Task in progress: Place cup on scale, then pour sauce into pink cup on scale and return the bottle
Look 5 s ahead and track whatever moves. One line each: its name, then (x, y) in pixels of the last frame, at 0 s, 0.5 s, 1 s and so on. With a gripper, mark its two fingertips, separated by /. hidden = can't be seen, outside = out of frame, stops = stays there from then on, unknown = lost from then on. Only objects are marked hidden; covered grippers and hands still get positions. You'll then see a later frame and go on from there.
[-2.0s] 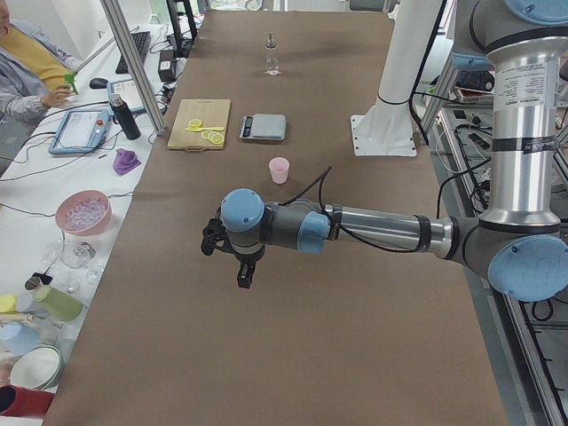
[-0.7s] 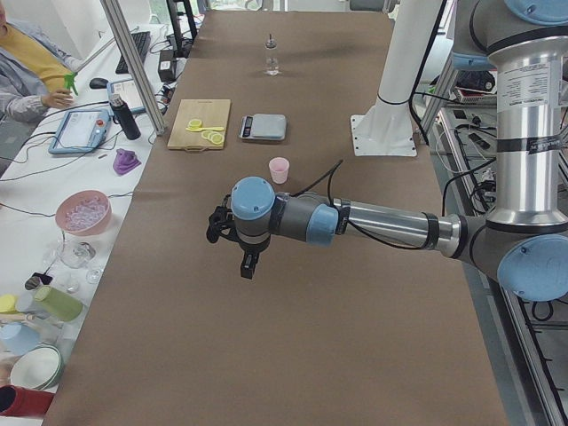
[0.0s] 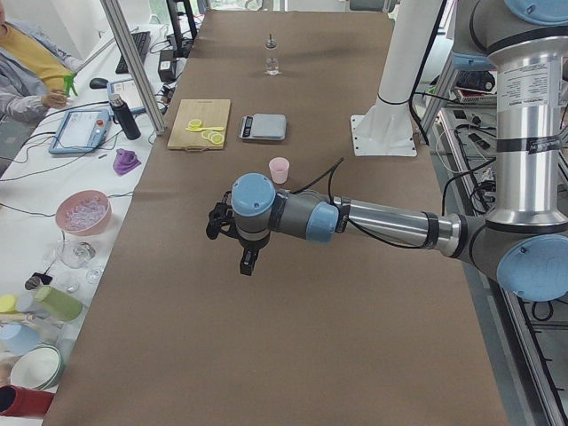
pink cup: (279, 170) hidden hidden hidden (279, 170) (279, 170) (279, 167) (277, 158) (270, 129) (266, 113) (265, 110)
robot's left gripper: (250, 268)/(259, 238) (248, 223)/(252, 197) (272, 176)/(272, 156) (278, 170)/(277, 155) (276, 174)/(275, 161) (274, 176)/(273, 165) (278, 173)/(277, 168) (278, 163)/(278, 163) (271, 131)/(271, 131) (263, 110)/(263, 109) (264, 112)/(264, 112)

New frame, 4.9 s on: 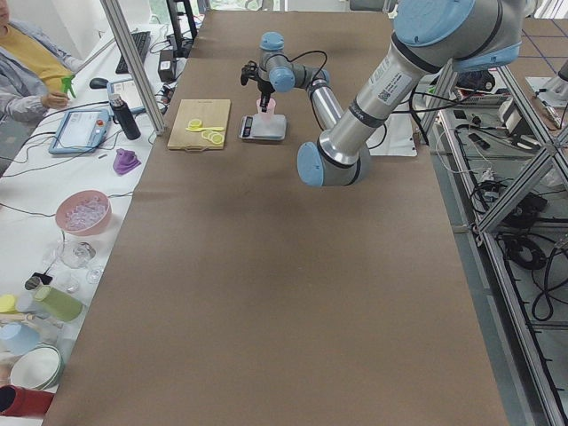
robot's left gripper: (264, 112)/(264, 111) (264, 114)/(264, 113) (262, 118)/(265, 108) (261, 124)/(266, 107) (251, 155)/(256, 136) (242, 179)/(251, 159) stops
robot's right gripper: outside outside outside outside (294, 1)/outside (291, 11)/(283, 6) (285, 23)/(274, 17) (278, 28)/(268, 23) (280, 34)/(272, 30) (287, 35)/(278, 32) (285, 36)/(274, 32)

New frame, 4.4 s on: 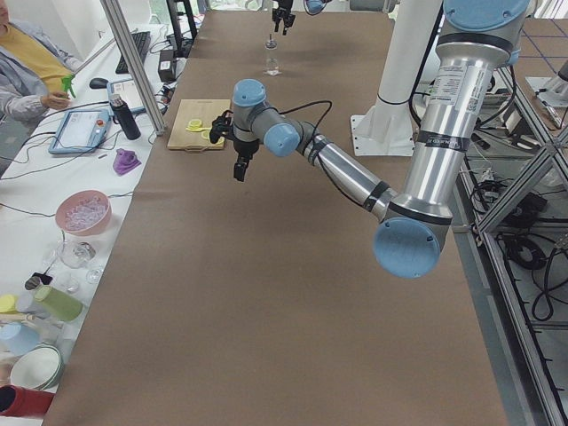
robot's right gripper: (285, 35)/(278, 33) (287, 35)/(276, 31) (281, 41)/(270, 36) (281, 48)/(270, 43) (276, 55)/(267, 50) (274, 58)/(265, 53) (274, 59)/(264, 54) (273, 60)/(264, 54) (275, 62)/(266, 57) (274, 63)/(267, 59) (269, 65)/(262, 61)

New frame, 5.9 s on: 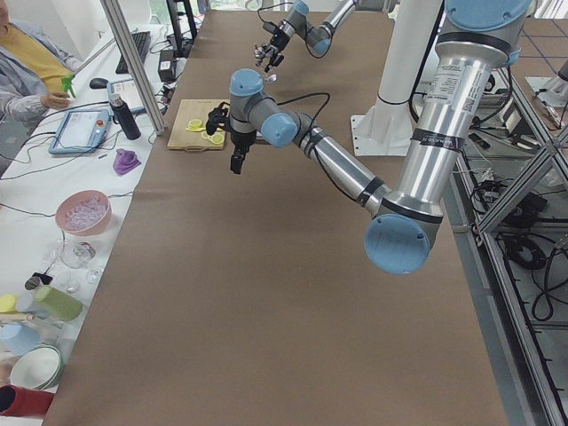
clear glass sauce bottle: (264, 65) (269, 74) (274, 84) (274, 87) (272, 88) (270, 89) (269, 90) (267, 90) stops
robot's right gripper: (265, 71)/(258, 66) (272, 88)/(265, 79) (276, 95)/(269, 84) (278, 97)/(270, 86) (277, 98)/(269, 87) (275, 96)/(266, 86) (273, 98)/(264, 88) (273, 96)/(263, 87) (271, 92)/(261, 84) stops

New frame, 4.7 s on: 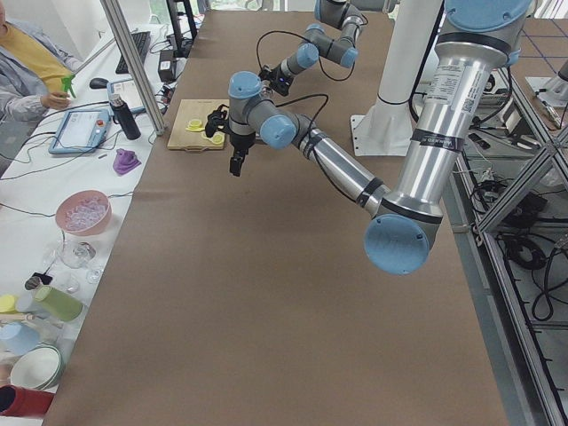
clear glass sauce bottle: (264, 91) (264, 90) (263, 89) (263, 86) (265, 81) (268, 70) (272, 59) (271, 52) (269, 47) (267, 41) (269, 40)
robot's right gripper: (271, 89)/(261, 82) (271, 88)/(260, 81) (270, 87)/(259, 80) (268, 90)/(258, 81) (268, 87)/(259, 77) (274, 76)/(266, 65) (274, 70)/(268, 59) (273, 62)/(267, 53) (266, 52)/(261, 46) (267, 47)/(261, 41) (268, 45)/(263, 40)

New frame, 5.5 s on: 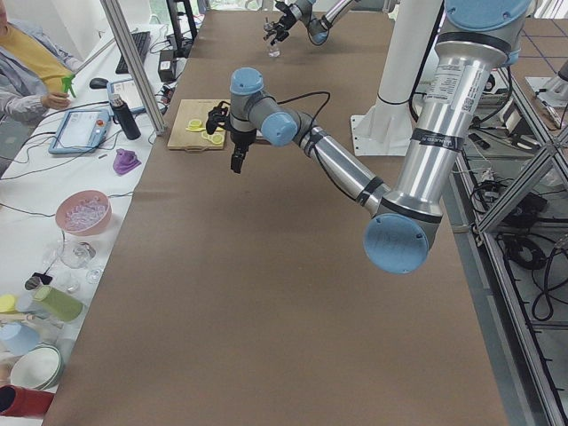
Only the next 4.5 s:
robot's right gripper: (272, 44)/(266, 40) (274, 45)/(267, 40) (276, 45)/(269, 41) (275, 46)/(269, 41) (275, 46)/(269, 42) (275, 47)/(269, 43) (278, 47)/(270, 42) (281, 44)/(272, 38) (288, 34)/(278, 29) (292, 25)/(283, 21)

